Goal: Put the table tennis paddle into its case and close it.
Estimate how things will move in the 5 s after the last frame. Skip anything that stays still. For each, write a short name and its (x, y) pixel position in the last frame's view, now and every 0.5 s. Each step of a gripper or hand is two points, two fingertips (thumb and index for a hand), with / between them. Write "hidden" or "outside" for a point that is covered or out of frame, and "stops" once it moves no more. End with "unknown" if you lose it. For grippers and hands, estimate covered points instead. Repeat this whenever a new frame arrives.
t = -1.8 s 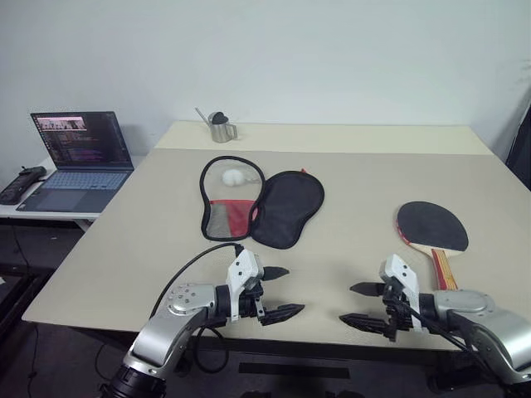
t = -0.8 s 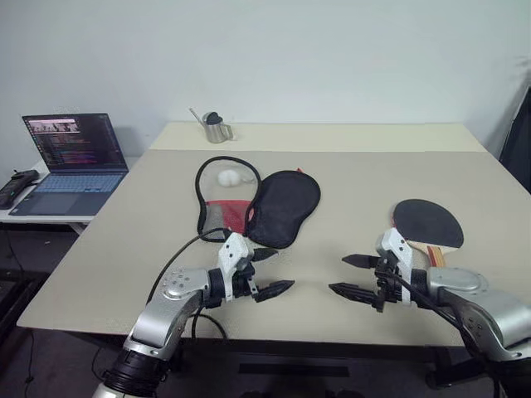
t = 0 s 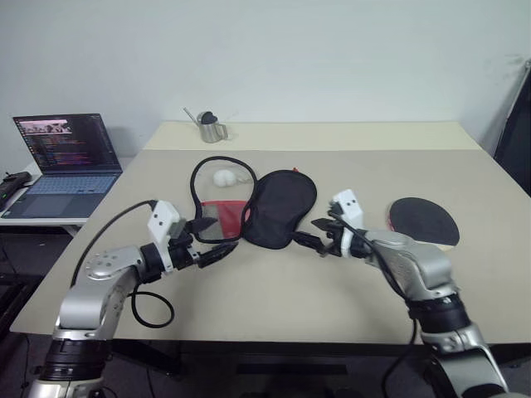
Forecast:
black and red paddle case: (251, 202) (245, 203) (240, 203) (247, 204) (274, 211) (300, 222) (310, 227) (312, 228) (311, 228) stops
table tennis paddle: (426, 233) (419, 230) (413, 228) (411, 226) (415, 228) (423, 230) (424, 231) (425, 231) (423, 231) (420, 231) (418, 230)
white zipper charm: (225, 178) (217, 179) (213, 180) (216, 180) (237, 181) (260, 185) (268, 189) (270, 189) (268, 190) stops
left gripper: (218, 220)/(238, 243) (202, 205)/(222, 227) (203, 203)/(223, 227) (213, 207)/(231, 232) (239, 218)/(253, 247) (265, 230)/(276, 262) (273, 231)/(284, 264) (277, 230)/(287, 264) (284, 225)/(293, 261) (291, 223)/(298, 258) (293, 222)/(300, 257)
right gripper: (310, 221)/(290, 235) (280, 214)/(273, 231) (268, 222)/(265, 232) (275, 229)/(275, 234) (312, 236)/(311, 241) (344, 250)/(343, 255) (355, 253)/(354, 258) (361, 250)/(357, 255) (400, 233)/(387, 246) (425, 238)/(406, 251) (425, 245)/(409, 252)

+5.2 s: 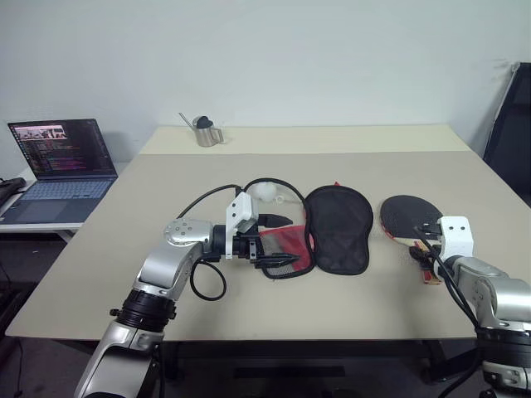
table tennis paddle: (417, 230) (426, 223) (350, 193) (337, 202) (338, 209) (339, 216) (337, 217) (335, 218) (335, 218) (336, 218) (343, 219)
left gripper: (293, 222)/(300, 257) (278, 222)/(287, 255) (265, 217)/(275, 250) (264, 218)/(275, 251) (264, 218)/(275, 251) (263, 219)/(275, 252) (262, 220)/(274, 253) (261, 220)/(274, 252) (260, 219)/(274, 251) (224, 213)/(246, 235) (211, 221)/(232, 238)
right gripper: (422, 244)/(410, 250) (433, 241)/(421, 247) (362, 215)/(349, 220) (348, 222)/(336, 227) (347, 227)/(335, 232) (345, 232)/(334, 237) (345, 231)/(327, 236) (344, 231)/(318, 234) (346, 222)/(319, 233) (353, 194)/(326, 207) (346, 210)/(325, 235)

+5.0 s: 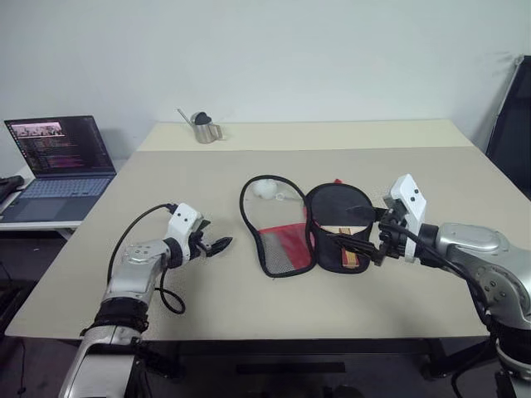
black and red paddle case: (308, 226) (321, 226) (334, 224) (341, 224) (344, 224) (337, 225) (334, 223) (328, 221) (309, 238) (300, 268) (305, 269)
table tennis paddle: (343, 219) (345, 219) (344, 218) (342, 218) (344, 218) (338, 219) (334, 218) (329, 217) (310, 232) (300, 259) (304, 260)
white zipper charm: (265, 188) (269, 186) (269, 184) (269, 183) (272, 183) (268, 184) (265, 185) (260, 186) (255, 188) (263, 200) (265, 202)
left gripper: (211, 221)/(232, 238) (253, 209)/(273, 227) (294, 194)/(313, 216) (301, 190)/(318, 215) (268, 199)/(282, 226) (267, 197)/(283, 225) (267, 196)/(283, 224) (251, 226)/(262, 255) (249, 253)/(255, 288) (249, 267)/(252, 304) (251, 269)/(253, 307)
right gripper: (346, 210)/(325, 235) (371, 212)/(350, 235) (400, 211)/(376, 233) (407, 212)/(380, 230) (384, 219)/(357, 234) (365, 220)/(345, 238) (346, 231)/(342, 236) (338, 233)/(336, 238) (317, 249)/(315, 254) (311, 276)/(309, 282) (318, 278)/(316, 284)

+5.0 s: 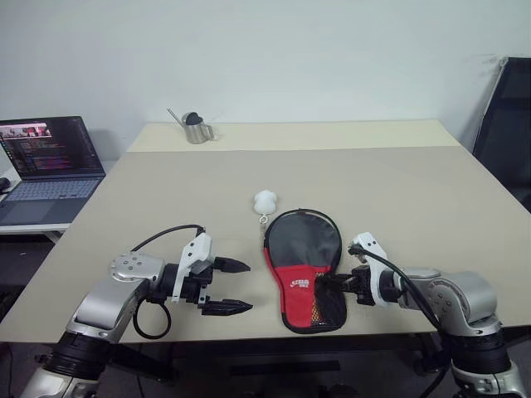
white zipper charm: (265, 202) (265, 202) (265, 201) (265, 201) (265, 201) (265, 201) (267, 200) (268, 200) (269, 199) (289, 201) (311, 201)
left gripper: (251, 269)/(253, 307) (250, 269)/(254, 306) (248, 223)/(263, 250) (248, 210)/(266, 230) (254, 207)/(271, 222) (259, 205)/(277, 215) (262, 206)/(275, 213) (264, 206)/(274, 211) (267, 206)/(272, 210) (286, 207)/(291, 211) (307, 207)/(312, 211)
right gripper: (318, 278)/(316, 284) (354, 269)/(329, 282) (318, 235)/(296, 252) (306, 238)/(285, 256) (305, 240)/(284, 256) (304, 241)/(283, 256) (304, 243)/(283, 257) (304, 245)/(283, 260) (304, 248)/(284, 262) (303, 258)/(284, 272) (304, 268)/(285, 281)

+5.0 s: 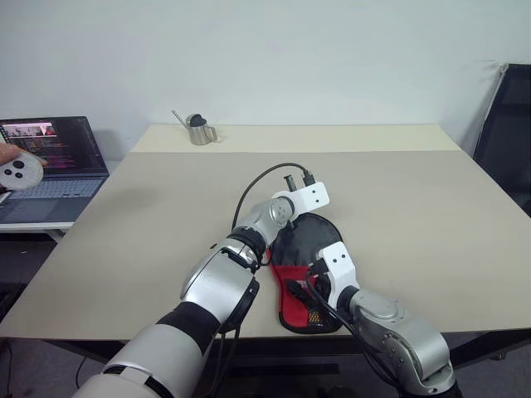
white zipper charm: (311, 201) (306, 201) (297, 201) (293, 201) (301, 200) (299, 200) (298, 200) (295, 198) (288, 199) stops
left gripper: (307, 207)/(312, 211) (301, 205)/(309, 211) (295, 191)/(312, 211) (261, 178)/(280, 205) (276, 217)/(291, 246) (293, 232)/(308, 261) (287, 240)/(302, 265) (277, 235)/(293, 263) (270, 236)/(288, 265) (283, 233)/(299, 262) (286, 235)/(301, 265)
right gripper: (304, 268)/(285, 281) (301, 266)/(282, 279) (297, 263)/(279, 276) (296, 260)/(275, 274) (317, 246)/(295, 262) (333, 207)/(312, 225) (303, 178)/(283, 197) (293, 192)/(283, 207) (285, 193)/(281, 204) (299, 194)/(295, 202) (303, 194)/(300, 201)
human hand: (18, 153)/(46, 163) (4, 165)/(32, 174) outside outside outside outside outside outside outside outside outside

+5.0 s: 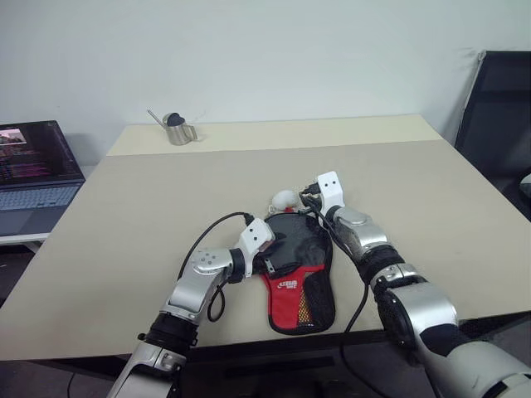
white zipper charm: (285, 200) (285, 200) (285, 200) (287, 201) (289, 202) (291, 203) (295, 203) (296, 205) hidden hidden (322, 200)
left gripper: (286, 235)/(301, 265) (266, 232)/(284, 260) (258, 226)/(275, 253) (265, 230)/(282, 257) (274, 235)/(290, 263) (283, 244)/(298, 273) (287, 243)/(302, 271) (285, 244)/(300, 271) (285, 245)/(300, 272) (300, 242)/(314, 269) (301, 242)/(316, 269)
right gripper: (303, 194)/(300, 201) (323, 212)/(311, 219) (310, 223)/(303, 227) (312, 222)/(305, 228) (316, 217)/(309, 225) (320, 212)/(311, 221) (296, 192)/(277, 205) (290, 201)/(276, 215) (284, 208)/(280, 214) (285, 207)/(280, 213) (312, 200)/(308, 206)

